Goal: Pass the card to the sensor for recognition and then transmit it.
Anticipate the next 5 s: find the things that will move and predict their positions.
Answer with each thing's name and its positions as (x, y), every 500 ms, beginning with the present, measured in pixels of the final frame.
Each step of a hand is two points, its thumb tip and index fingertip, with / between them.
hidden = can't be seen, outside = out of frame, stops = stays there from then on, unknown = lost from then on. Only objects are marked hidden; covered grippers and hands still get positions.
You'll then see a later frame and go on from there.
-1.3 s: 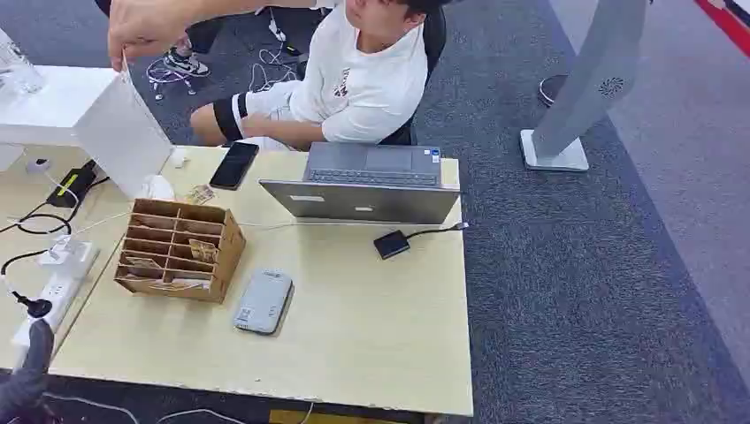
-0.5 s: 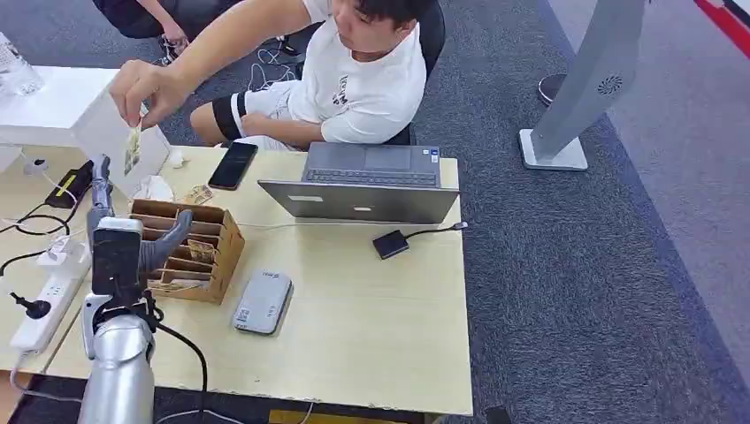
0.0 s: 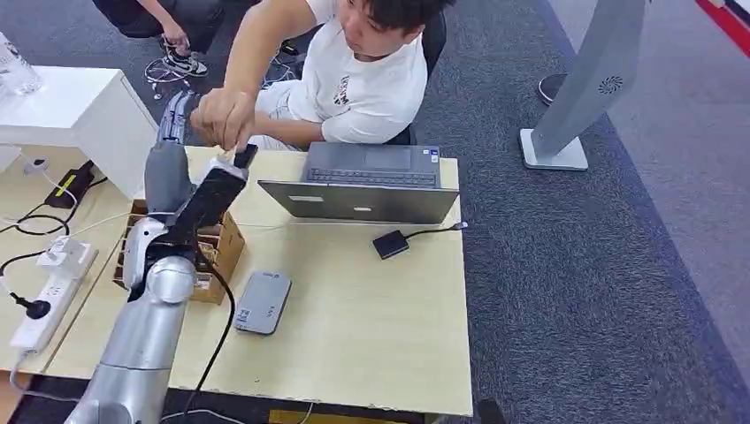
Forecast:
yellow patterned card: (229, 162) (237, 144) (245, 126) (253, 109) (254, 121) (255, 145) (261, 212) (265, 248) (263, 280) stops
left robot hand: (218, 164)/(190, 93) (230, 146)/(210, 95) (242, 129)/(230, 97) (254, 111)/(251, 100) (260, 124)/(256, 111) (263, 149)/(260, 136) (264, 216)/(264, 204) (273, 253)/(275, 242) (270, 284)/(273, 273) stops
human hand (person's right) on the left: (239, 148)/(227, 148) (248, 135)/(236, 133) (257, 123)/(245, 118) (266, 110)/(254, 103) (274, 88)/(265, 84) (283, 73)/(277, 71) (291, 84)/(286, 82) (291, 90)/(285, 88) stops

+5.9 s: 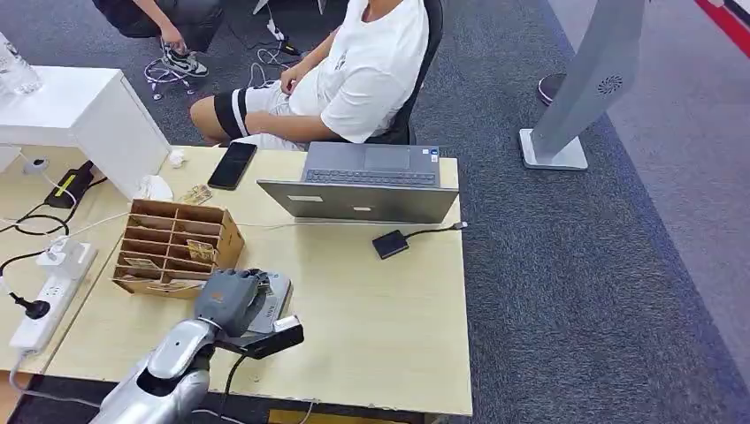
yellow patterned card: (254, 288) (254, 289) (254, 288) (258, 262) (257, 207) (251, 143) (245, 79) (238, 98) hidden (186, 182) (186, 182)
left robot hand: (262, 293)/(265, 280) (262, 293)/(266, 281) (263, 291)/(267, 280) (268, 266)/(270, 254) (264, 211)/(265, 199) (254, 147)/(253, 133) (244, 83)/(241, 68) (247, 102)/(241, 39) (251, 135)/(237, 51) (220, 262)/(201, 193) (186, 343)/(174, 274)
human hand (person's left) on the right: (251, 118)/(247, 129) (251, 118)/(247, 129) (251, 118)/(247, 129) (251, 118)/(247, 129) (250, 107)/(245, 117) (249, 88)/(241, 97) (248, 69)/(237, 77) (237, 88)/(231, 99) (226, 105)/(222, 117) (219, 110)/(217, 121) (256, 124)/(256, 136)

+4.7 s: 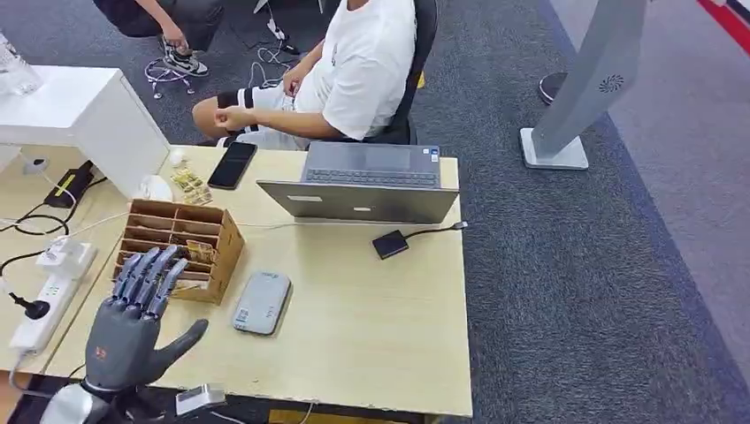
reddish patterned card: (143, 264) (143, 264) (143, 264) hidden hidden hidden hidden hidden hidden (185, 278) (188, 232)
left robot hand: (204, 323)/(184, 261) (173, 356)/(168, 282) (170, 324)/(169, 253) (173, 313)/(171, 244) (172, 315)/(170, 246) (171, 315)/(169, 246) (169, 309)/(168, 241) (172, 302)/(171, 245) (177, 294)/(177, 255) (182, 286)/(183, 265) (186, 238)/(187, 224)
human hand (person's right) on the left: (293, 94)/(287, 93) outside outside (330, 74)/(322, 69) (340, 71)/(333, 65) (345, 69)/(338, 62) (327, 75)/(321, 70) (319, 77)/(312, 72) (317, 75)/(308, 72) (316, 74)/(304, 72) (291, 75)/(278, 70)
human hand (person's left) on the right: (217, 112)/(216, 123) (282, 132)/(282, 145) (325, 132)/(321, 144) (366, 136)/(363, 145) (354, 115)/(352, 128) (341, 101)/(340, 117) (324, 117)/(321, 132) (318, 122)/(314, 137) stops

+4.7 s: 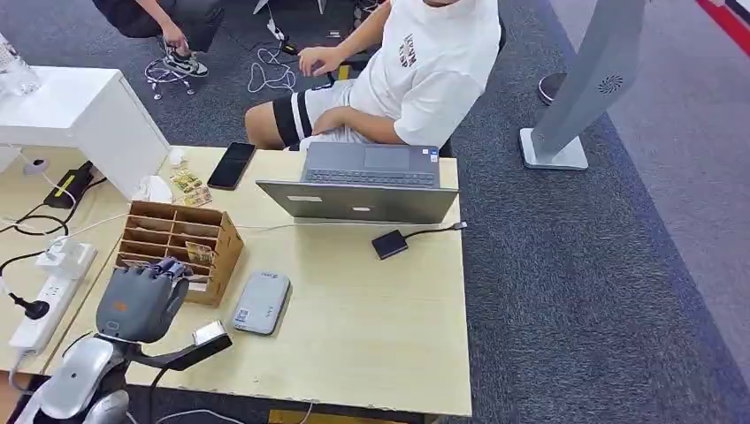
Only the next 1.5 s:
reddish patterned card: (185, 278) (191, 202) (196, 127) (200, 67)
left robot hand: (184, 282)/(185, 269) (188, 208)/(188, 194) (192, 133)/(190, 118) (196, 74)/(192, 57)
human hand (person's right) on the left: (315, 74)/(302, 71) (275, 75)/(261, 69) (235, 76)/(220, 66) (203, 77)/(187, 63)
human hand (person's left) on the right: (319, 119)/(314, 134) (314, 122)/(310, 137) (309, 125)/(307, 141) (305, 128)/(304, 144)

